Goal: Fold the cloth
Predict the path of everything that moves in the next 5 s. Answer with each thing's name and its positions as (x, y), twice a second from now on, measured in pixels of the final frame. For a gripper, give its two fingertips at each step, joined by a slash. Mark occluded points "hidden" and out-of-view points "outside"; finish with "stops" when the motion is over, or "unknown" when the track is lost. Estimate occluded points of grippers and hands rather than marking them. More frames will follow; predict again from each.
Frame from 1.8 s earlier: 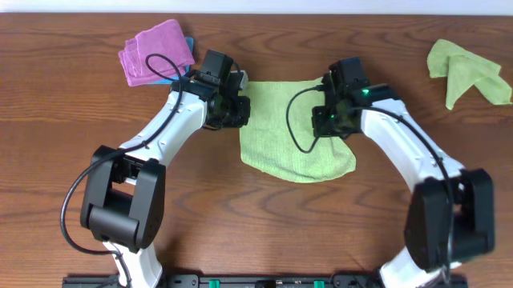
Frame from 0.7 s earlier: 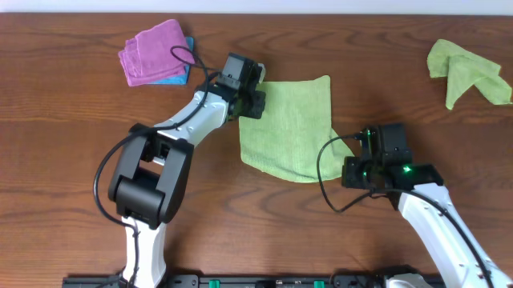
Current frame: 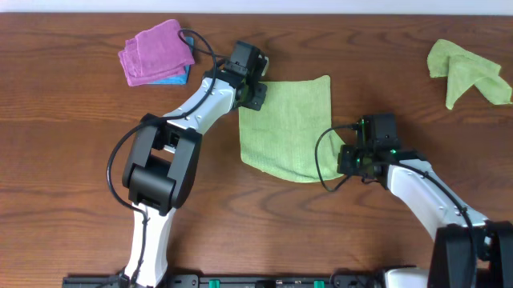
light green square cloth: (289, 130) (289, 130) (289, 130) (291, 132) (298, 134) stops
robot's left gripper: (258, 97)/(258, 97) (255, 96)/(256, 96) (254, 96)/(254, 96) (254, 99)/(254, 99) (254, 99)/(254, 99) (253, 99)/(254, 100) (255, 90)/(255, 90) (236, 91)/(237, 91) (222, 143)/(223, 143) (225, 163)/(247, 161) (236, 159)/(259, 156)
robot's right gripper: (346, 160)/(346, 160) (347, 160)/(347, 160) (347, 164)/(347, 164) (349, 168)/(349, 168) (347, 178)/(347, 178) (340, 167)/(360, 173) (340, 140)/(378, 149) (392, 121)/(436, 135) (387, 131)/(432, 144) (380, 133)/(424, 144) (380, 134)/(423, 144)

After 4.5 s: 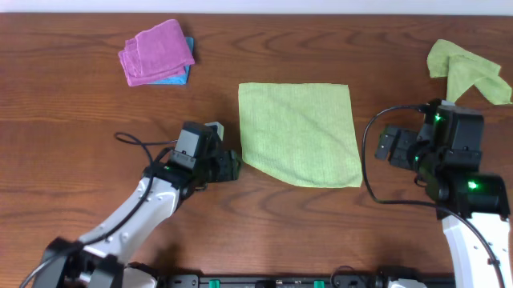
robot's left gripper: (225, 163)/(244, 161) (236, 159)/(259, 156) (246, 153)/(267, 149) (256, 157)/(275, 152) (249, 156)/(261, 148) (248, 157)/(257, 151) (240, 165)/(255, 158) (249, 159)/(266, 157) (263, 159)/(278, 157) (267, 177)/(278, 171) (268, 173)/(269, 166)

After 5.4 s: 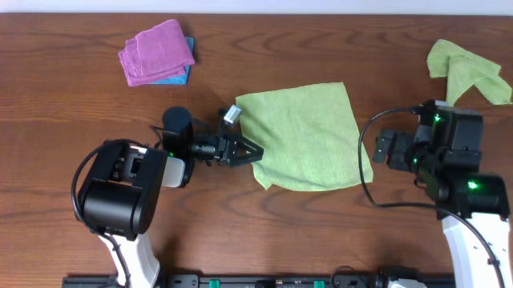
robot's left gripper: (262, 157)/(262, 153) (265, 159)/(265, 158) (266, 153)/(267, 143) (263, 147)/(265, 141) (238, 134)/(250, 121) (202, 117)/(226, 106) (201, 133)/(232, 131) (196, 131)/(232, 135) (229, 139)/(231, 139) (247, 133)/(247, 134) (263, 109)/(263, 109)
robot's right gripper: (376, 136)/(419, 144) (383, 133)/(407, 137) (374, 135)/(417, 142) (380, 138)/(420, 143) (379, 138)/(421, 144) (377, 139)/(421, 144) (377, 146)/(417, 152) (392, 149)/(438, 156) (402, 149)/(402, 149) stops

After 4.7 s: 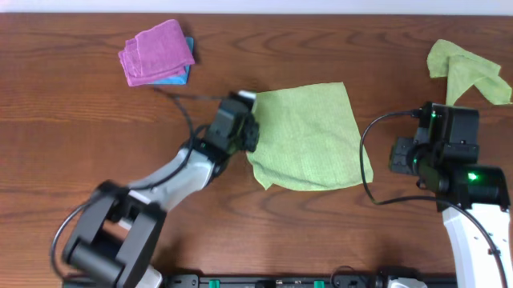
light green square cloth: (304, 138) (304, 138) (304, 138) (303, 136) (296, 131) (283, 122) stops
robot's left gripper: (256, 120)/(256, 120) (260, 110)/(260, 110) (252, 110)/(252, 111) (252, 110)/(253, 110) (242, 89)/(243, 90) (246, 87)/(246, 87) (248, 64)/(248, 64) (232, 112)/(233, 112) (206, 156)/(206, 156) (201, 191)/(202, 191) (216, 173)/(216, 172)
robot's right gripper: (402, 148)/(402, 148) (402, 150)/(402, 150) (400, 150)/(400, 150) (400, 149)/(400, 149) (401, 150)/(401, 150) (402, 149)/(402, 149) (402, 145)/(402, 145) (403, 146)/(403, 146) (403, 152)/(403, 152) (391, 174)/(391, 174) (368, 178)/(368, 178)

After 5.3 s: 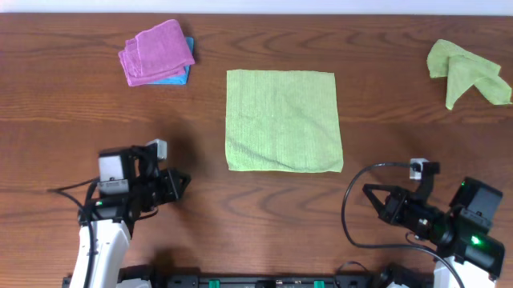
robot's left gripper: (189, 177)/(190, 177) (197, 175)/(197, 175) (212, 155)/(213, 155) (220, 140)/(220, 140) (228, 148)/(229, 148) (221, 154)/(234, 149) (222, 153)/(243, 146) (227, 151)/(249, 145) (228, 153)/(249, 144) (231, 157)/(251, 146) (234, 158)/(253, 148)
robot's right gripper: (365, 186)/(365, 186) (365, 186)/(365, 186) (370, 172)/(370, 172) (363, 155)/(363, 155) (349, 149)/(355, 155) (344, 154)/(352, 161) (336, 153)/(347, 162) (333, 152)/(346, 164) (333, 154)/(346, 165) (334, 153)/(348, 164) (331, 150)/(346, 158)

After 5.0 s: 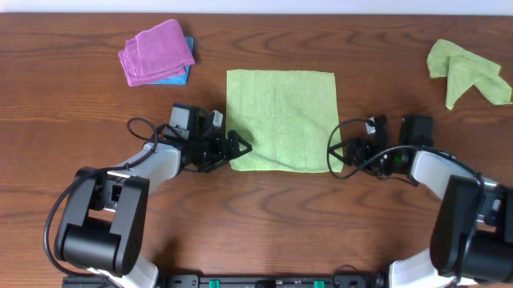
light green square cloth: (283, 122) (283, 122) (283, 122) (283, 122) (283, 122) (284, 123) (287, 118) (289, 110) (287, 103) (285, 99) (285, 95)
robot's left gripper: (234, 158)/(253, 148) (234, 158)/(252, 148) (233, 158)/(252, 148) (233, 156)/(250, 148) (235, 157)/(245, 152) (243, 148)/(244, 148) (249, 139)/(249, 139) (250, 136)/(250, 135) (240, 108)/(241, 107) (237, 107)/(238, 107) (240, 85)/(241, 85)
robot's right gripper: (331, 150)/(346, 158) (326, 148)/(337, 154) (329, 156)/(340, 166) (332, 153)/(342, 163) (333, 158)/(338, 163) (335, 165)/(335, 165) (348, 155)/(348, 155) (348, 128)/(348, 128) (342, 107)/(342, 107) (338, 96)/(338, 96) (337, 88)/(337, 88)

